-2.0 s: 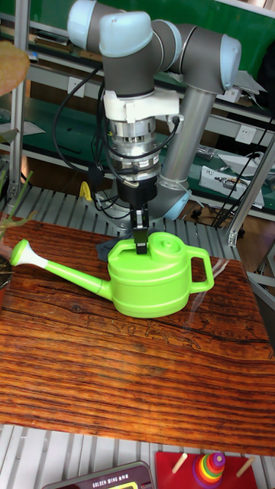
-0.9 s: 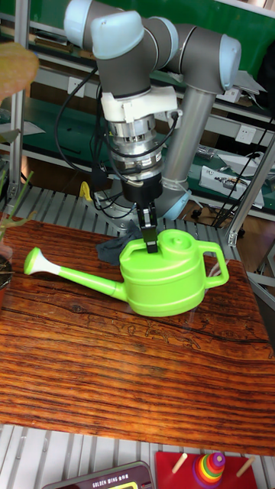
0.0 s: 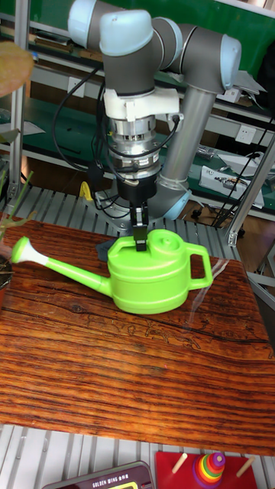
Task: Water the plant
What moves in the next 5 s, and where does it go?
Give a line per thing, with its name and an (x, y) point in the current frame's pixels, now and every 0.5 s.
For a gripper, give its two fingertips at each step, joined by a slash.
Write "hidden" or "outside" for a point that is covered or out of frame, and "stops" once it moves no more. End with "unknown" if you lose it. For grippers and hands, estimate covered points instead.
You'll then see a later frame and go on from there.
green watering can: (138, 273) (125, 274) (110, 276) (104, 284) (100, 282) (99, 273) (106, 264) (122, 257) (133, 256) (140, 260) (147, 264)
black two-finger gripper: (141, 250)/(141, 244) (130, 251)/(130, 245) (117, 253)/(118, 247) (114, 258)/(115, 252) (110, 256)/(111, 250) (109, 248)/(110, 242) (115, 240)/(116, 234) (130, 232)/(131, 226) (141, 232)/(142, 226) (149, 236)/(150, 230) (158, 240)/(158, 234)

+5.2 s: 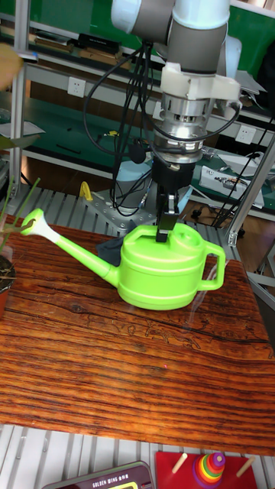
green watering can: (150, 265) (150, 261) (149, 257) (150, 254) (153, 250) (156, 246) (155, 244) (152, 242) (150, 241) (147, 242) (143, 244)
black two-finger gripper: (161, 241)/(161, 235) (160, 237)/(160, 231) (160, 232)/(158, 226) (160, 229)/(159, 223) (161, 225)/(159, 219) (162, 220)/(160, 214) (160, 218)/(158, 212) (157, 217)/(155, 211) (154, 216)/(153, 210) (150, 217)/(149, 211) (147, 218)/(146, 212)

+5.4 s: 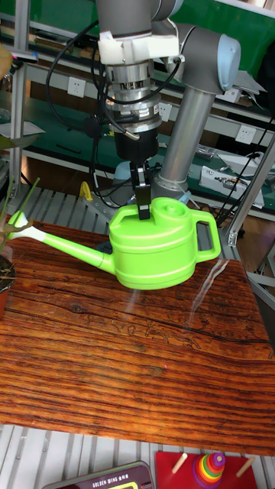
green watering can: (140, 244) (140, 242) (140, 240) (140, 237) (142, 235) (145, 233) (148, 232) (151, 230) (150, 229) (151, 228) (153, 226)
black two-finger gripper: (144, 219)/(144, 213) (144, 216)/(143, 210) (143, 214)/(142, 208) (142, 211)/(140, 205) (143, 208)/(142, 202) (145, 206)/(143, 200) (147, 204)/(145, 198) (148, 202)/(147, 197) (147, 201)/(146, 196) (147, 200)/(146, 194) (148, 199)/(147, 193)

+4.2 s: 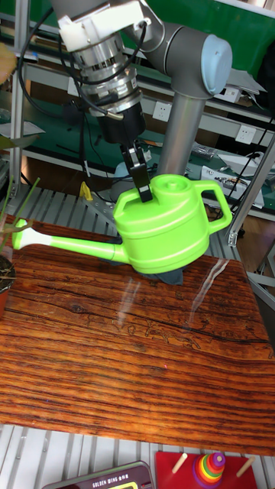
green watering can: (150, 229) (152, 227) (153, 226) (153, 225) (153, 224) (147, 224) (138, 223) (134, 225) (131, 226) (128, 228) (127, 232)
black two-finger gripper: (147, 201)/(146, 195) (148, 199)/(146, 194) (148, 198)/(147, 193) (148, 197)/(146, 192) (147, 197)/(146, 191) (141, 196)/(140, 191) (133, 196)/(131, 191) (130, 198)/(128, 192) (126, 199)/(125, 193) (124, 201)/(123, 195) (123, 206)/(124, 200)

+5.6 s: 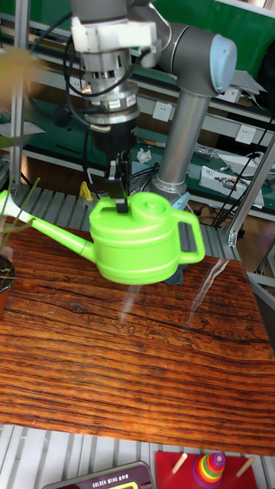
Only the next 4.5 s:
green watering can: (127, 238) (119, 248) (117, 258) (120, 269) (125, 280) (130, 291) (126, 298) (119, 304) (116, 307) (116, 307)
black two-finger gripper: (122, 212)/(124, 206) (117, 223)/(119, 217) (117, 234)/(119, 228) (119, 245)/(122, 238) (124, 256)/(127, 249) (128, 266)/(131, 260) (125, 276)/(131, 267) (121, 285)/(128, 274) (115, 286)/(127, 271) (108, 275)/(126, 257)

